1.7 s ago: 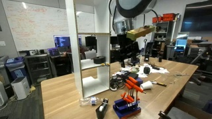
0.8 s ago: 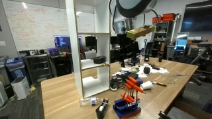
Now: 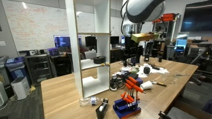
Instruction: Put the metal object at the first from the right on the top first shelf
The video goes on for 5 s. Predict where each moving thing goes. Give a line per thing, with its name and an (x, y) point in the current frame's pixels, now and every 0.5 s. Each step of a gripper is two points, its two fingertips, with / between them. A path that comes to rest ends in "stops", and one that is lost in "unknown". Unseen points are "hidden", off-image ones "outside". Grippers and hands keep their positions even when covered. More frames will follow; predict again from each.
orange T-handle hex key: (137, 94) (137, 94) (137, 94) (137, 94) (137, 94) (137, 94) (137, 94) (138, 94) (139, 92) (142, 82) (143, 64)
gripper: (137, 63)/(126, 66) (137, 69)/(127, 72) (136, 76)/(126, 79) (138, 82)/(128, 86) (141, 86)/(131, 89) (140, 89)/(132, 91) (138, 91)/(135, 92) (138, 91)/(136, 92) (140, 90)/(137, 91) (143, 79)/(141, 80) (146, 63)/(143, 64)

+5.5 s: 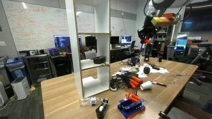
orange T-handle hex key: (143, 47) (140, 29) (135, 15) (123, 8) (109, 6) (96, 12) (89, 21) (90, 25) (90, 29) (89, 32) (89, 32)
gripper: (144, 44)/(142, 44) (143, 24)/(140, 24) (138, 11)/(135, 11) (128, 2)/(125, 1) (112, 1)/outside (99, 9)/(96, 8) (90, 20)/(88, 19) (92, 24)/(89, 24) (95, 25)/(86, 23) (97, 24)/(87, 22) (99, 23)/(89, 21)

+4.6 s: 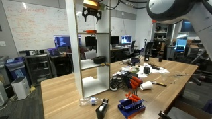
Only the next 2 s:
gripper: (97, 23)/(87, 21) (100, 23)/(90, 21) (106, 18)/(95, 17) (114, 18)/(101, 17) (125, 27)/(111, 26)

